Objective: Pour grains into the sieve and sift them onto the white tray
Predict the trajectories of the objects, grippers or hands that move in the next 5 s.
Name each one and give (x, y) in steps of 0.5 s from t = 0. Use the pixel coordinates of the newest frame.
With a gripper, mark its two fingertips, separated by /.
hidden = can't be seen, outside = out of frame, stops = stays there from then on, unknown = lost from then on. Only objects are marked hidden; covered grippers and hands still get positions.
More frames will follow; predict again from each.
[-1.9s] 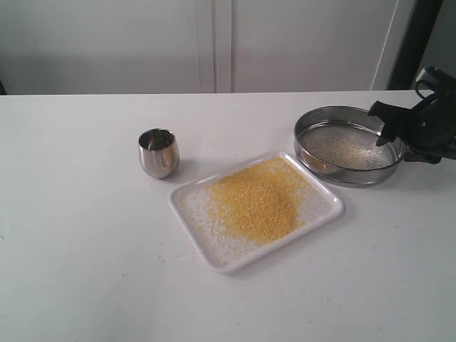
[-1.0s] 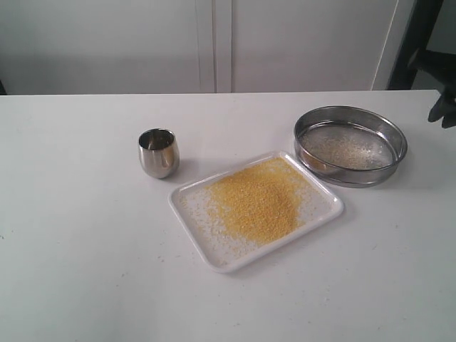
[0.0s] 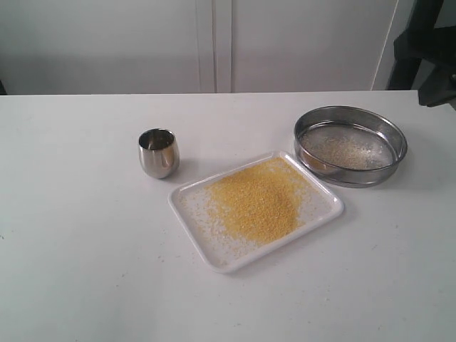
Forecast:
robot's right gripper: (427, 97)/(427, 97) (450, 77)/(450, 77) outside outside outside outside outside outside outside outside outside

